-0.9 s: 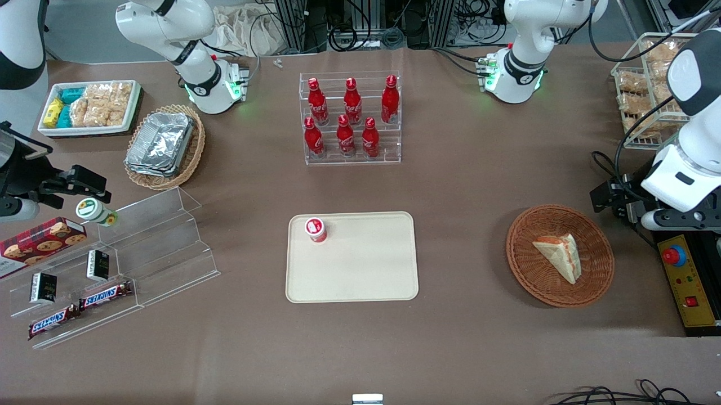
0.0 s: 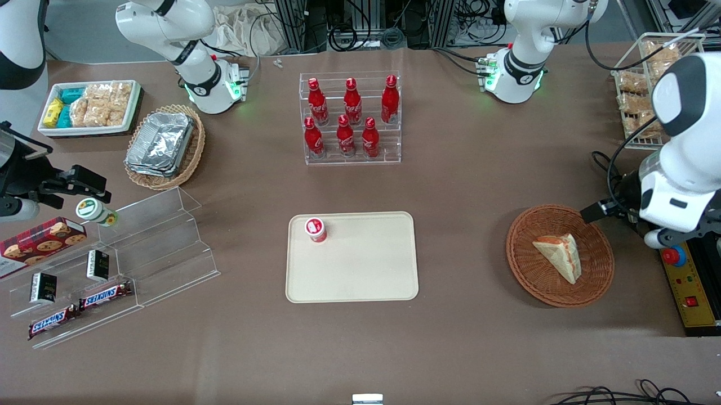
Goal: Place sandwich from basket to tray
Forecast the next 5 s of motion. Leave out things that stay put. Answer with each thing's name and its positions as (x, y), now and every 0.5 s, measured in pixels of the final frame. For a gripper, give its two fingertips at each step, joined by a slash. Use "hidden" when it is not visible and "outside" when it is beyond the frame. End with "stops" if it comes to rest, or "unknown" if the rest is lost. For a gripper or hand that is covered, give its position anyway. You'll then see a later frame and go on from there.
triangular sandwich: (561, 255) (561, 255) (561, 255) (561, 255) (562, 254) (567, 250) (574, 248) (546, 235) (461, 228) (427, 240) (404, 256)
gripper: (586, 223)/(623, 208) (567, 243)/(596, 225) (562, 250)/(587, 232) (557, 251)/(581, 234) (556, 249)/(573, 235) (562, 247)/(567, 242) (572, 241)/(577, 238) (561, 228)/(568, 225) (459, 213)/(465, 212) (400, 238)/(406, 237) (396, 252)/(401, 251)

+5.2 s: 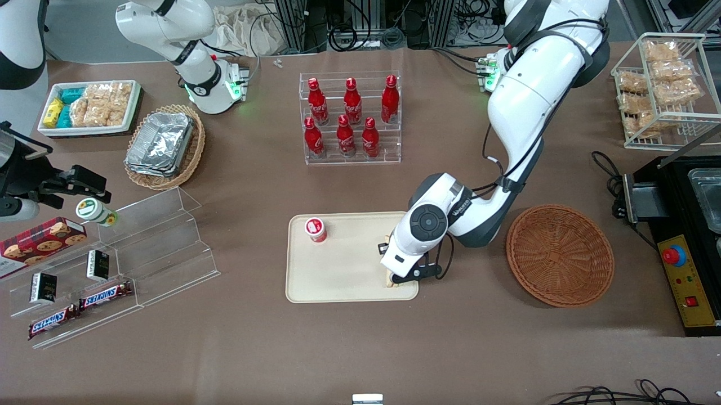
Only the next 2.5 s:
gripper: (394, 253)/(401, 251) (386, 254)/(410, 248) (382, 256)/(412, 249) (400, 251)/(434, 242) (471, 235)/(510, 226) (557, 218)/(599, 213)

